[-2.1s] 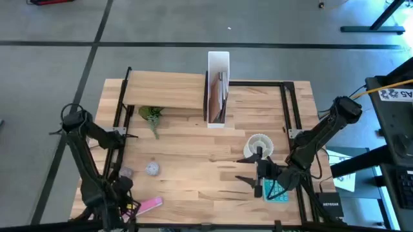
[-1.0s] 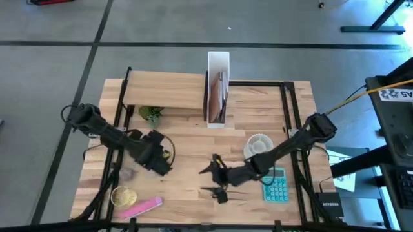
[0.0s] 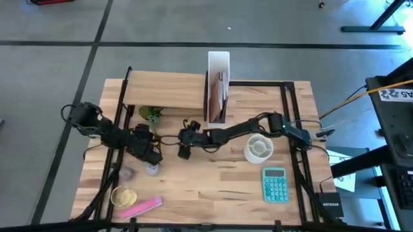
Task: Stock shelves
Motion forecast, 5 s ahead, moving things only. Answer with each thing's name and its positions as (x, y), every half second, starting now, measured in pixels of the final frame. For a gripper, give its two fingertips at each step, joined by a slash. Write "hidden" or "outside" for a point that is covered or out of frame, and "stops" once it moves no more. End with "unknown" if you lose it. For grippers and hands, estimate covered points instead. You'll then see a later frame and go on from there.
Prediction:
green potted succulent: (151, 116) (153, 115) (155, 114) (155, 114) (156, 113) (156, 113) (157, 113) (163, 113) stops
left gripper: (159, 135)/(148, 130) (161, 128)/(149, 124) (165, 123)/(152, 120) (160, 126)/(148, 121) (161, 121)/(148, 117) (162, 120)/(149, 116) (162, 119)/(150, 115) (158, 126)/(146, 123) (158, 125)/(147, 119) (164, 120)/(153, 114) (160, 131)/(148, 125)
right gripper: (177, 144)/(180, 133) (179, 149)/(181, 137) (181, 155)/(183, 143) (182, 158)/(185, 146) stops

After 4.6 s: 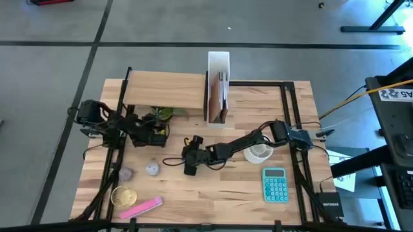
green potted succulent: (165, 113) (166, 114) (166, 114) (166, 114) (166, 114) (166, 114) (170, 116) (172, 127) (172, 140) (171, 146) (171, 152)
left gripper: (165, 119)/(155, 113) (159, 134)/(146, 128) (155, 128)/(142, 125) (159, 126)/(149, 120) (161, 124)/(152, 117) (164, 120)/(152, 111) (168, 124)/(159, 114) (173, 134)/(164, 127) (175, 145)/(165, 138) (175, 152)/(165, 144) (174, 158)/(165, 150)
right gripper: (183, 159)/(185, 147) (185, 161)/(186, 149) (180, 140)/(183, 128) (177, 132)/(181, 120) (174, 126)/(180, 113) (171, 123)/(175, 111) (172, 122)/(175, 112) (174, 132)/(176, 123) (175, 144)/(175, 135) (175, 150)/(175, 141) (175, 156)/(174, 147)

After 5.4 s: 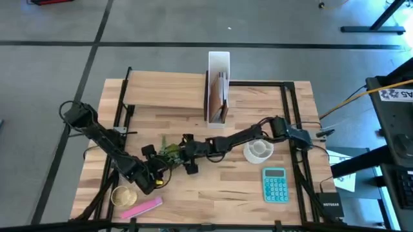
green potted succulent: (171, 153) (170, 155) (166, 155) (163, 157) (158, 155) (150, 151) (148, 153) (147, 155) (147, 155) (143, 156) (140, 158)
left gripper: (174, 160)/(165, 151) (174, 160)/(165, 151) (170, 158)/(161, 148) (167, 160)/(158, 151) (161, 159)/(152, 150) (152, 157)/(143, 148) (143, 159)/(137, 149) (136, 162)/(129, 151) (137, 168)/(129, 153) (143, 168)/(132, 154) (148, 169)/(137, 155)
right gripper: (174, 159)/(173, 148) (172, 163)/(170, 150) (170, 164)/(168, 150) (167, 167)/(165, 153) (160, 165)/(158, 151) (150, 160)/(150, 147) (152, 160)/(152, 146) (163, 160)/(162, 146) (155, 161)/(153, 148) (159, 161)/(157, 147) (169, 159)/(168, 144)

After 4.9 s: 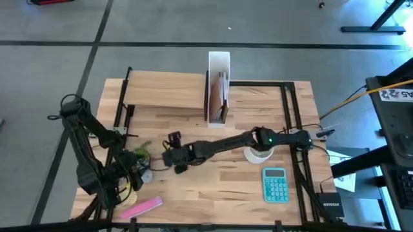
green potted succulent: (140, 158) (140, 158) (139, 157) (137, 158) (133, 160) stops
brown and teal magazine: (215, 101) (215, 101) (215, 101) (215, 101) (215, 101) (215, 101) (214, 101) (212, 102) (210, 103) (213, 141) (213, 157)
left gripper: (147, 169)/(135, 155) (153, 169)/(144, 156) (159, 169)/(152, 158) (164, 167)/(158, 155) (172, 154)/(164, 142) (173, 150)/(165, 139) (174, 151)/(165, 140) (174, 151)/(165, 140) (174, 151)/(165, 140) (172, 154)/(164, 142) (172, 155)/(164, 144)
right gripper: (162, 160)/(161, 146) (197, 151)/(199, 137) (227, 142)/(232, 129) (230, 132)/(238, 124) (222, 121)/(232, 112) (225, 113)/(233, 108) (222, 111)/(231, 108) (220, 113)/(226, 111) (218, 116)/(222, 114) (218, 147)/(220, 146) (217, 159)/(219, 157)

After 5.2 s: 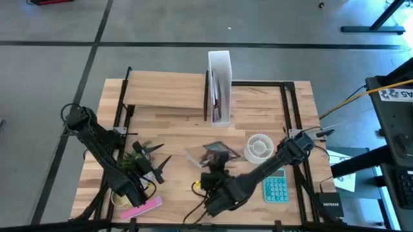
brown and teal magazine: (212, 155) (220, 172) stops
pink and purple magazine: (216, 97) (216, 97) (216, 97) (216, 97) (216, 97) (216, 97) (216, 97) (215, 97) (216, 96) (211, 97) (214, 118)
right gripper: (216, 156)/(218, 155) (216, 173)/(219, 171) (214, 169)/(220, 166) (216, 148)/(224, 132) (217, 117)/(228, 108) (215, 112)/(226, 105) (215, 105)/(224, 100) (214, 99)/(221, 95) (216, 96)/(220, 94) (219, 108)/(221, 107) (219, 127)/(222, 126)

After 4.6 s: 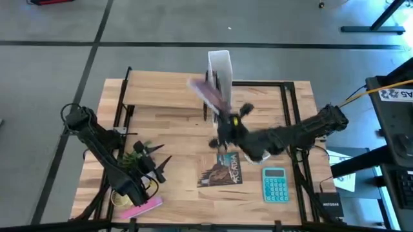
brown and teal magazine: (219, 169) (219, 169) (219, 169) (220, 170) (219, 172) (217, 174) (217, 174) (216, 174) (213, 175) (211, 179) (210, 180)
pink and purple magazine: (210, 97) (216, 123) (221, 149) (219, 166) (214, 174) (211, 176) (210, 176) (209, 176) (208, 177) (207, 180) (208, 180)
left gripper: (172, 155)/(165, 144) (172, 155)/(165, 144) (172, 154)/(165, 143) (173, 153)/(166, 142) (173, 154)/(165, 143) (173, 160)/(167, 149) (175, 170)/(170, 160) (178, 178)/(175, 168) (183, 181)/(182, 172) (183, 182)/(182, 172) (178, 183)/(178, 173)
right gripper: (219, 111)/(222, 110) (219, 131)/(222, 130) (219, 151)/(221, 149) (212, 165)/(214, 163) (205, 170)/(209, 168) (210, 173)/(216, 169) (221, 176)/(229, 170) (228, 177)/(235, 171) (227, 176)/(233, 171) (229, 185)/(235, 181) (236, 182)/(242, 179)

